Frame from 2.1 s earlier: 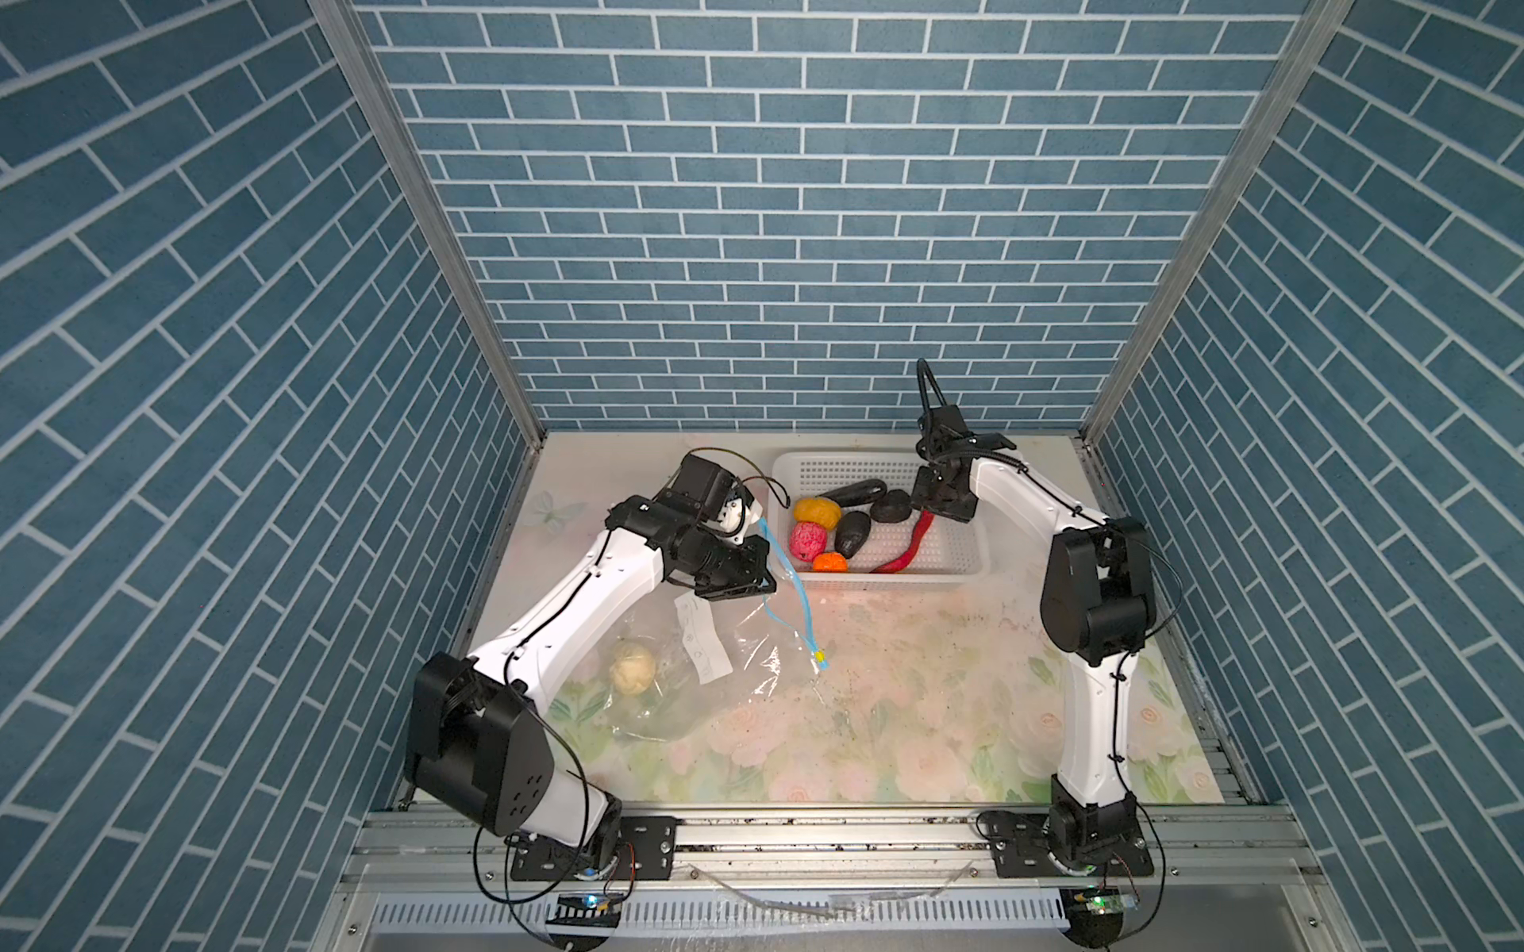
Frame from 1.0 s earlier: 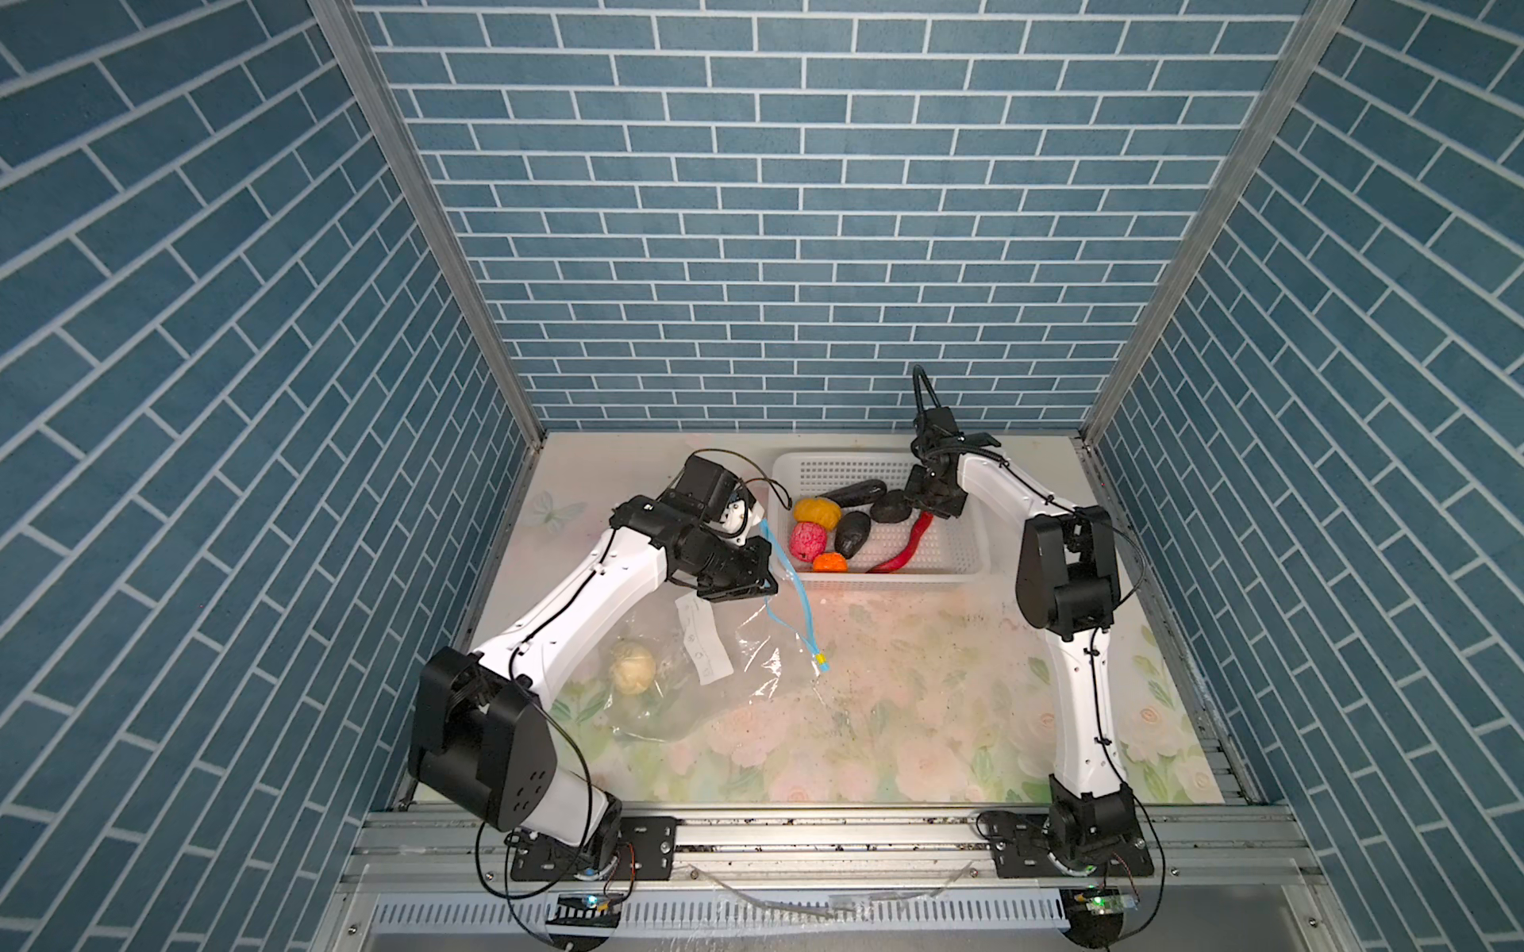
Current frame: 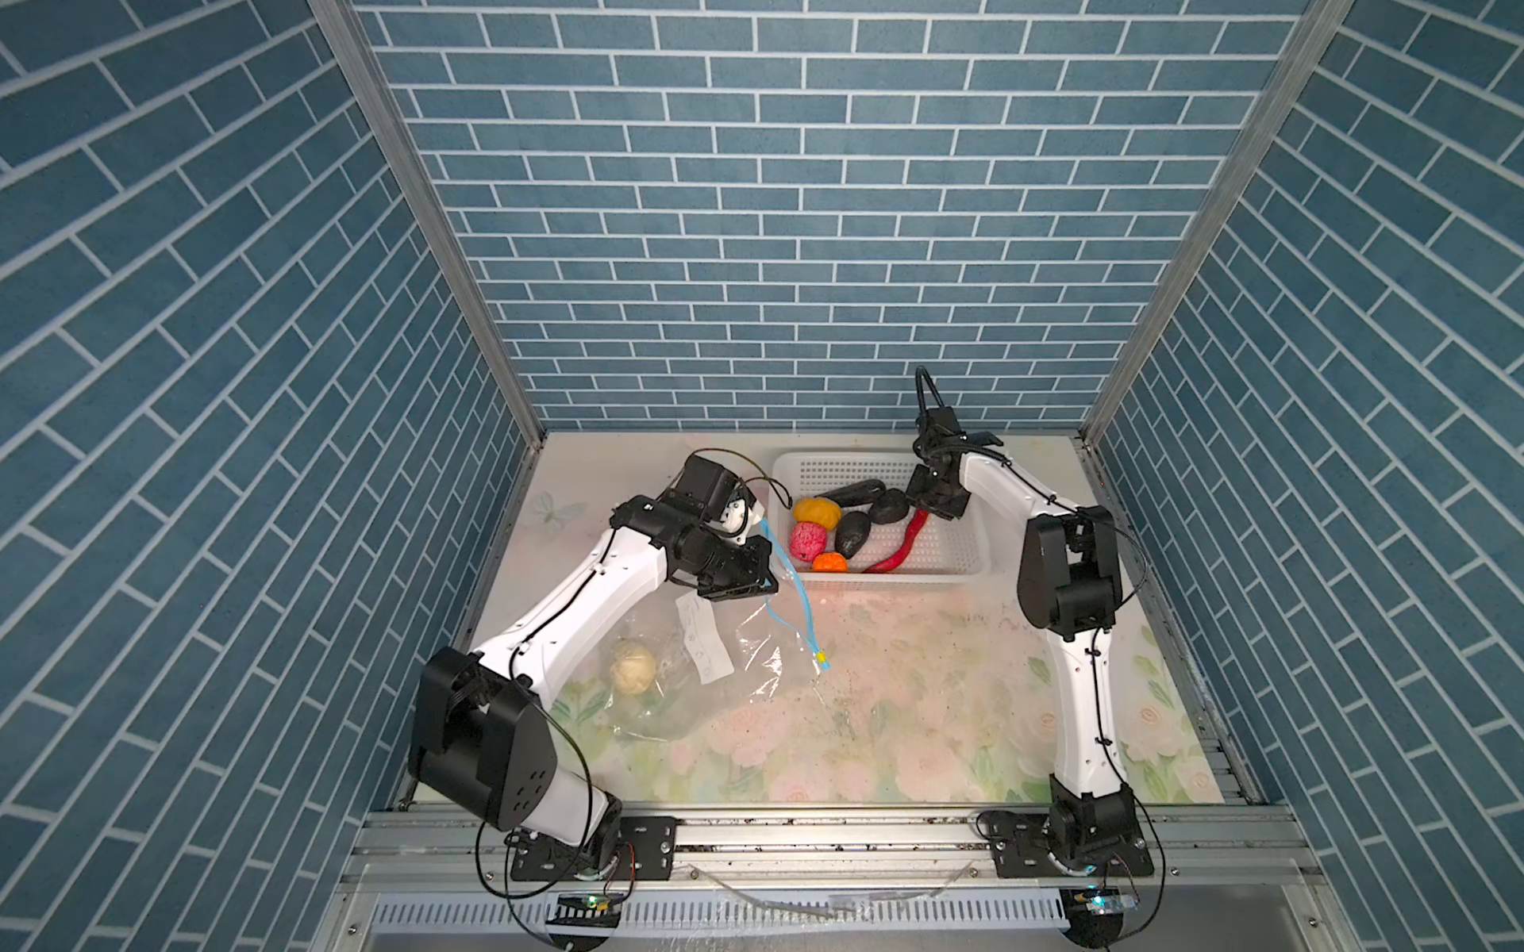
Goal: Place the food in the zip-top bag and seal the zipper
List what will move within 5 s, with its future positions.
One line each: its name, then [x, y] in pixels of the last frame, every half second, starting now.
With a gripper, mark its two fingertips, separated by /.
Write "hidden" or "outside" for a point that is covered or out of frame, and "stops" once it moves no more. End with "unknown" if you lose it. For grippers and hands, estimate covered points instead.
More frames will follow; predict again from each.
clear zip-top bag with blue zipper: [712, 643] [712, 643] [712, 643] [716, 639] [723, 632] [731, 626] [734, 623] [736, 621] [741, 616] stops
long red chili pepper: [910, 540] [910, 542] [910, 544] [919, 534] [935, 516] [951, 498] [929, 486] [905, 497] [867, 507] [841, 528] [820, 555]
robot's left gripper: [777, 589]/[777, 589] [777, 589]/[777, 589] [776, 592]/[777, 592] [776, 591]/[776, 591] [777, 589]/[777, 589] [786, 570]/[786, 570] [789, 563]/[789, 563] [788, 558]/[788, 558] [788, 551]/[788, 551] stops
robot's right gripper: [918, 505]/[935, 512] [914, 508]/[929, 514] [911, 534]/[928, 541] [915, 531]/[922, 535] [929, 492]/[935, 495] [967, 443]/[974, 446] [935, 441]/[941, 443] [914, 452]/[920, 453] [875, 461]/[880, 462] [846, 486]/[853, 487] [827, 503]/[837, 504]

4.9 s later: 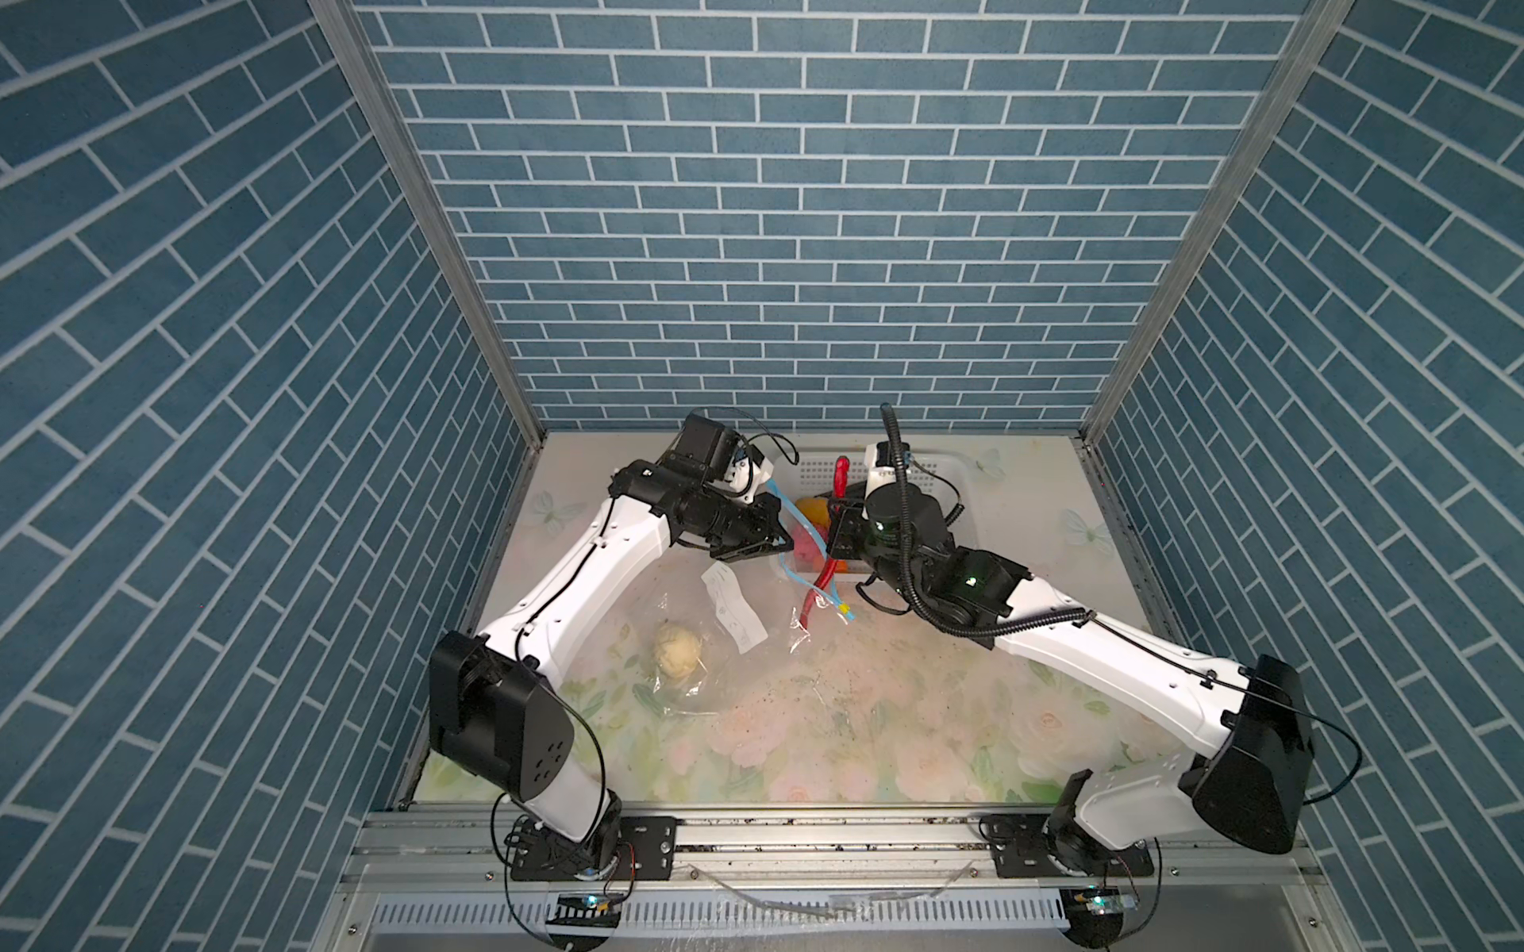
long red chili pepper: [829, 545] [783, 595] [731, 640] [731, 640] [733, 642] [732, 645] stops
robot's right gripper: [830, 502]/[838, 503] [820, 514]/[834, 515] [820, 518]/[835, 519] [846, 516]/[873, 517] [867, 500]/[902, 502] [857, 506]/[894, 507] [842, 510]/[895, 513] [843, 518]/[893, 522] stops

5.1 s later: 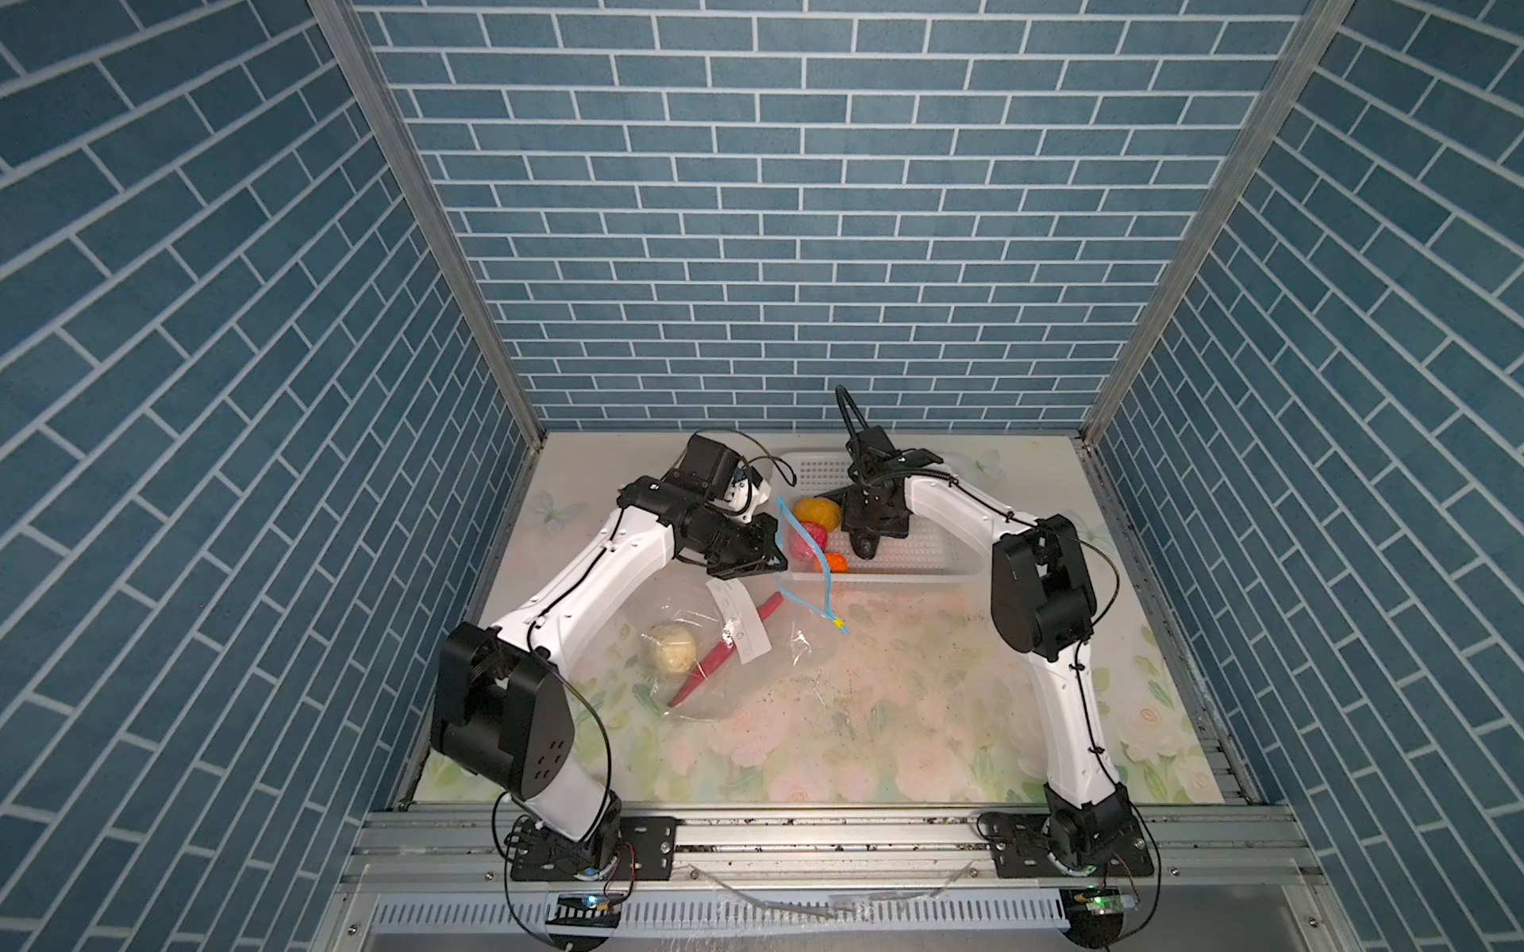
dark oval avocado: [862, 538] [867, 538] [869, 531] [874, 524] [888, 531] [858, 547] [837, 560] [828, 566] [818, 573] [818, 581] [823, 587]
robot's right gripper: [850, 524]/[884, 528] [852, 531]/[884, 535] [857, 521]/[886, 527] [863, 512]/[892, 518] [874, 520]/[905, 527] [838, 538]/[869, 540] [816, 552]/[847, 553] [803, 564]/[834, 564] [797, 564]/[828, 564] [798, 578]/[829, 578] [804, 582]/[837, 581]

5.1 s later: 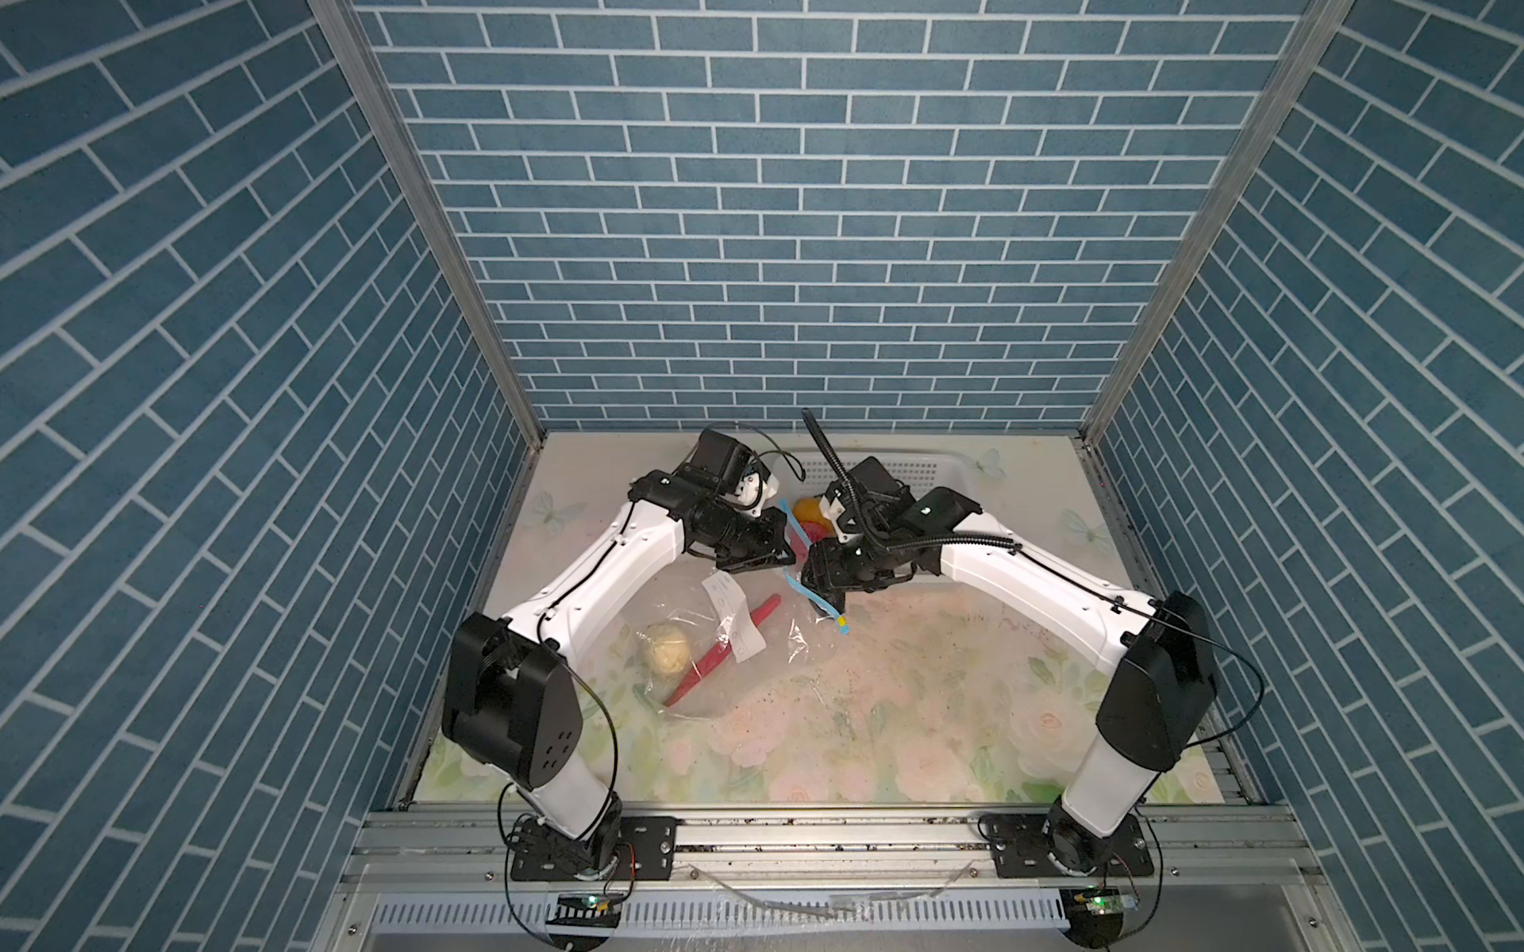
dark oval avocado: [824, 588] [786, 619] [731, 671] stops
robot's right gripper: [804, 583]/[837, 581] [805, 583]/[841, 581] [806, 582]/[842, 580] [839, 554]/[878, 549] [888, 513]/[927, 519] [891, 508]/[926, 517] [885, 499]/[920, 509] stops

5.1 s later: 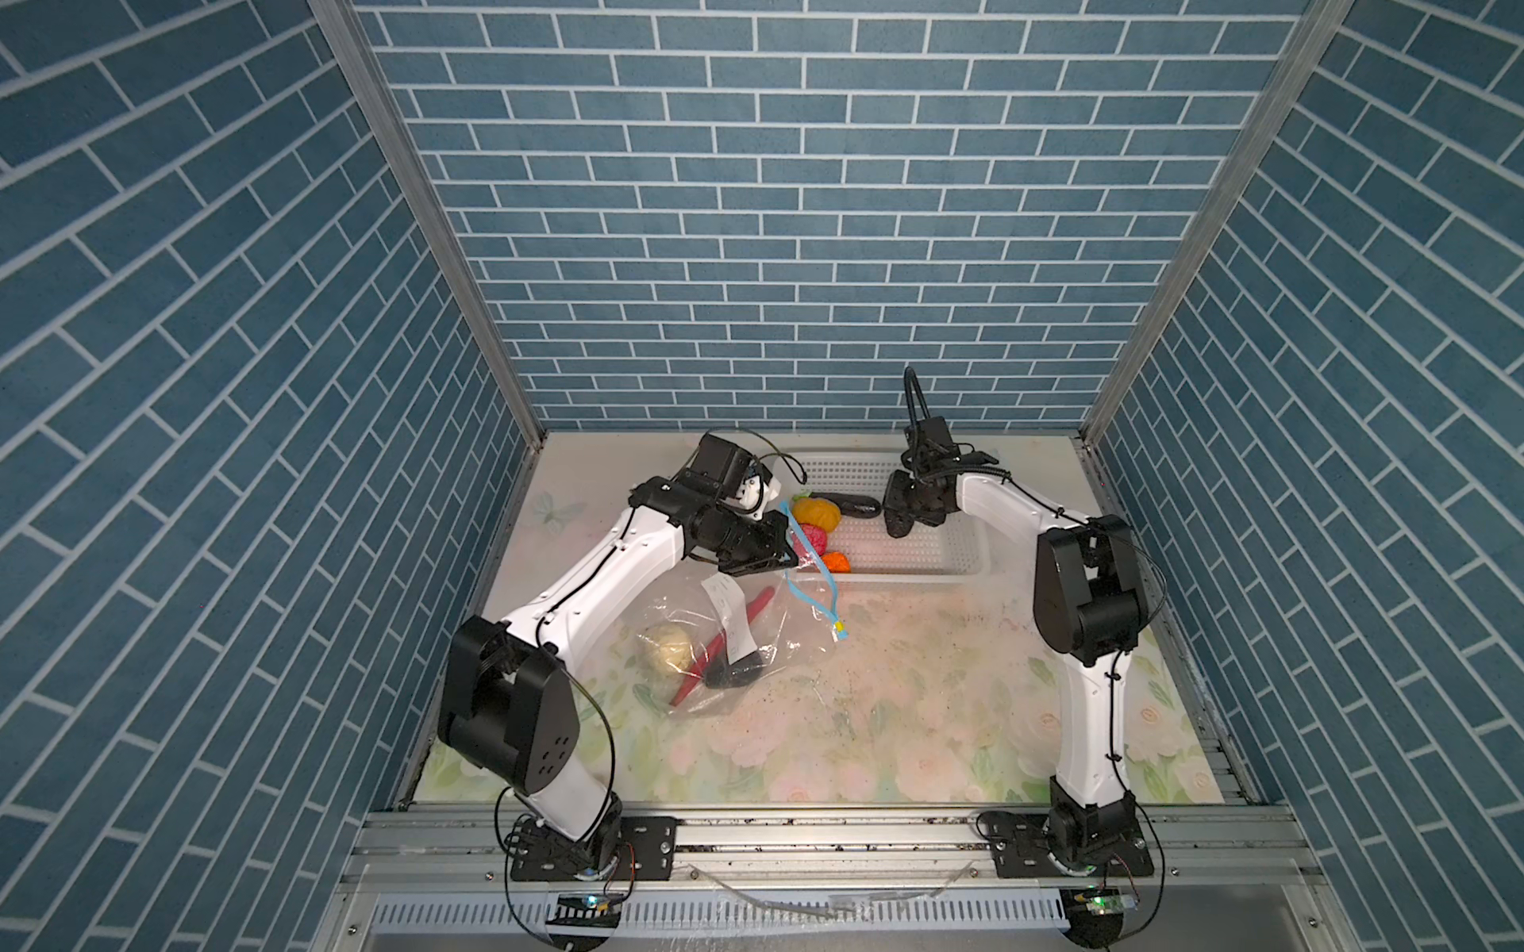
dark round avocado: [898, 516] [900, 512] [874, 526] [835, 555] [820, 568] [814, 576] [808, 581] [765, 629] stops
robot's right gripper: [887, 501]/[913, 511] [887, 495]/[913, 507] [857, 506]/[883, 517] [812, 538]/[839, 544] [798, 551]/[826, 556] [792, 564]/[819, 568] [791, 566]/[820, 571] [789, 567]/[820, 571] [793, 568]/[824, 572] [817, 560]/[850, 562] [828, 532]/[862, 531]

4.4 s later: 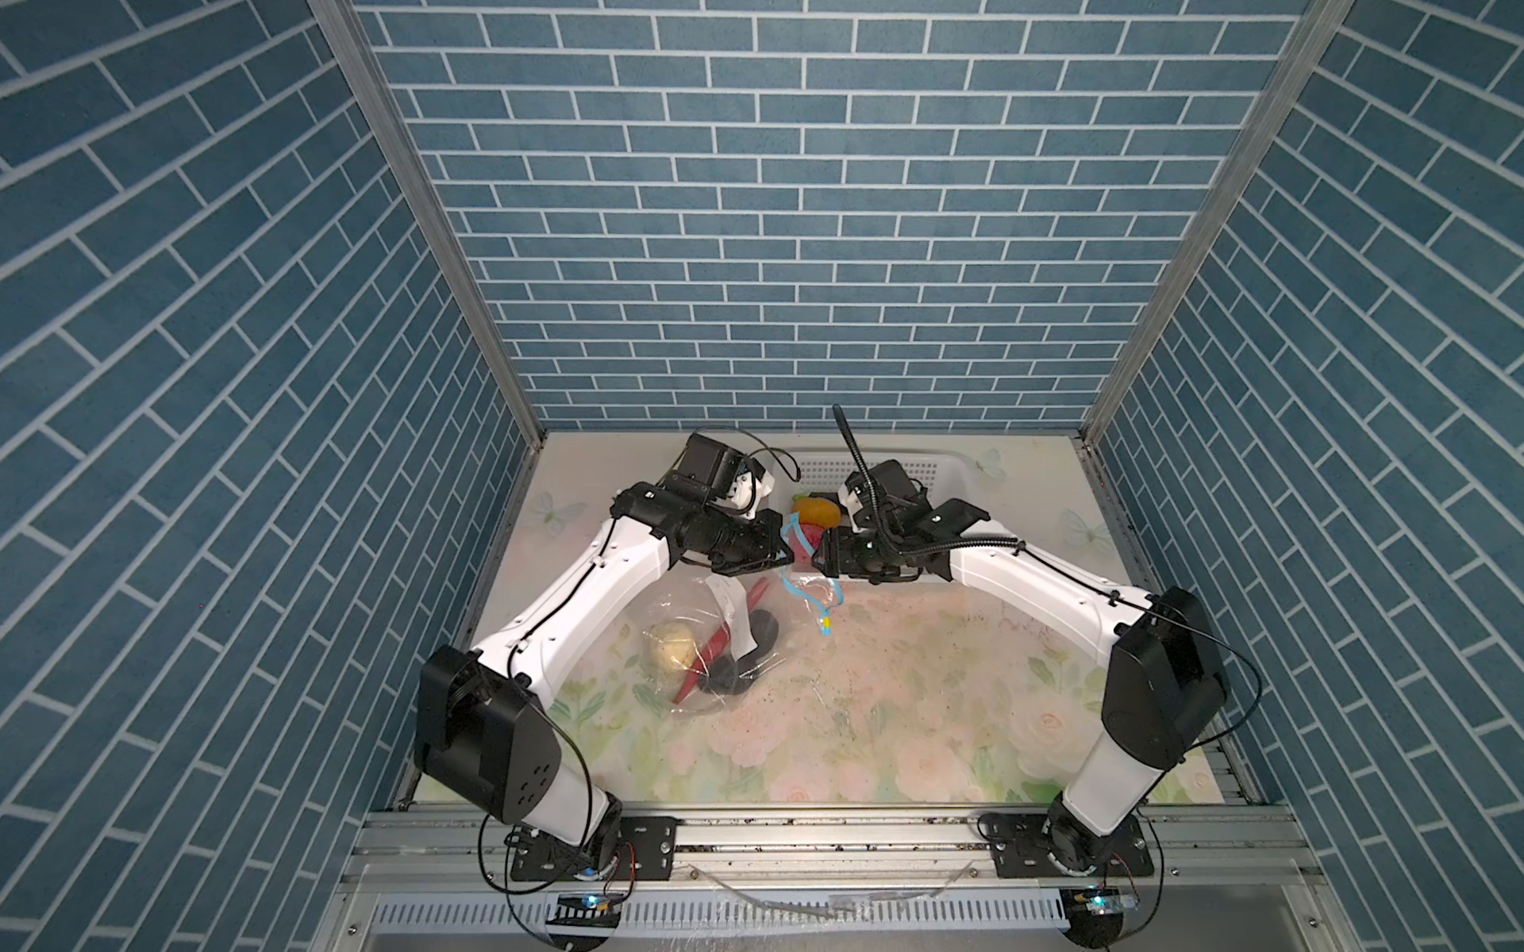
robot's right gripper: [814, 561]/[846, 563] [827, 538]/[861, 539] [832, 529]/[864, 519] [833, 530]/[861, 513] [826, 521]/[852, 502] [810, 518]/[833, 499] [803, 521]/[829, 499] [808, 524]/[828, 506] [809, 522]/[828, 508] [813, 512]/[834, 502] [817, 508]/[841, 504]

